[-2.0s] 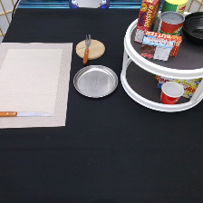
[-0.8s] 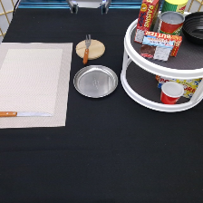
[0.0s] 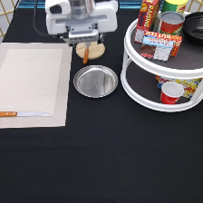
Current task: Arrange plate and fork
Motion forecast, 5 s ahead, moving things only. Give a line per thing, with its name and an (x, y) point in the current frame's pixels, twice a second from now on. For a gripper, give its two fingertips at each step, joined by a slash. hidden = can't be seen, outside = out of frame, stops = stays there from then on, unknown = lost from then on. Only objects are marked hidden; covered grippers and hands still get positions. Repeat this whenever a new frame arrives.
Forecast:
round metal plate: (96, 82) (96, 82) (96, 82) (96, 82) (95, 81) (90, 81) (81, 81) (67, 80) (54, 81) (43, 83) (33, 83)
gripper: (73, 48)/(97, 45) (72, 62)/(95, 59) (76, 70)/(98, 68) (79, 76)/(100, 73) (79, 80)/(100, 77) (75, 82)/(95, 80) (65, 83)/(86, 82) (53, 85)/(73, 85) (40, 88)/(61, 89) (28, 88)/(49, 90) (17, 86)/(38, 89)

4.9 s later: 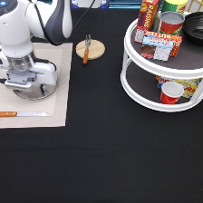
round metal plate: (35, 83) (25, 82) stops
gripper: (19, 86)/(40, 90) (10, 85)/(31, 88) (14, 83)/(36, 86) (26, 72)/(49, 74) (40, 55)/(63, 55) (58, 44)/(80, 43) (75, 47)/(96, 46) (75, 50)/(95, 50) (78, 50)/(97, 50) (79, 54)/(97, 54) (79, 55)/(97, 55)

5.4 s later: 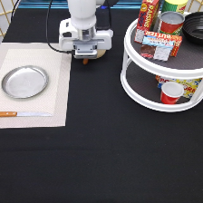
fork with wooden handle: (88, 49) (84, 47) (79, 45) (64, 44) (51, 43) (42, 43) (40, 44) (40, 44) (35, 48) (32, 52) (33, 52)
gripper: (84, 56)/(89, 56) (82, 58)/(85, 58) (75, 52)/(78, 52) (58, 51)/(61, 51) (43, 48)/(46, 49) (32, 45)/(35, 46) (32, 45)/(34, 47) (32, 45)/(32, 47) (28, 46)/(27, 49) (25, 51)/(24, 53) (26, 52)/(25, 54)

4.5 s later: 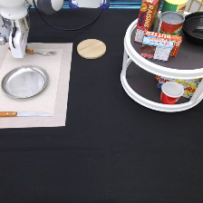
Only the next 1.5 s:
gripper: (25, 51)/(24, 53) (26, 52)/(25, 54) (26, 49)/(24, 55) (32, 40)/(31, 51)

